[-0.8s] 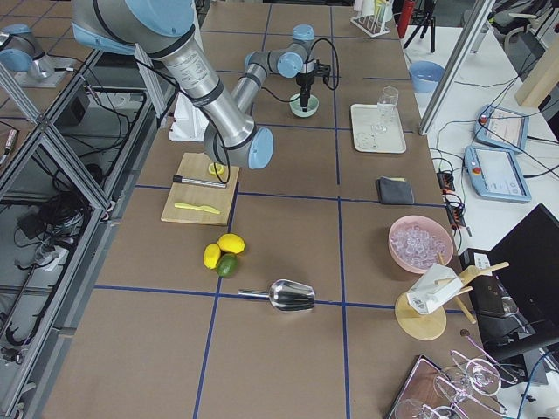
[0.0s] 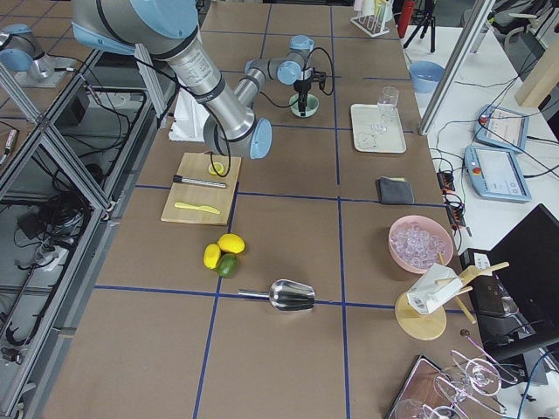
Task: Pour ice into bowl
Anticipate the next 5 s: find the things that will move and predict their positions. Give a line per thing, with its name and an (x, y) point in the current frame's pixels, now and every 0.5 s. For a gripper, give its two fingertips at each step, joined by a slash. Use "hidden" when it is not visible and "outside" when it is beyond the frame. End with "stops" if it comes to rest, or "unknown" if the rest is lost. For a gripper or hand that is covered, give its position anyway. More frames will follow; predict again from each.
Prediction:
light green bowl: (304, 106) (305, 104) (307, 115) (310, 128) (313, 141) hidden hidden hidden hidden hidden hidden
robot's right gripper: (304, 106)/(303, 117) (304, 112)/(304, 113) (304, 107)/(304, 107) (310, 108)/(310, 109) (316, 148)/(316, 149) (304, 200)/(304, 201) (299, 226)/(300, 227) (301, 221)/(304, 233) (309, 218)/(314, 242) (312, 251)/(320, 279) (291, 279)/(294, 310)

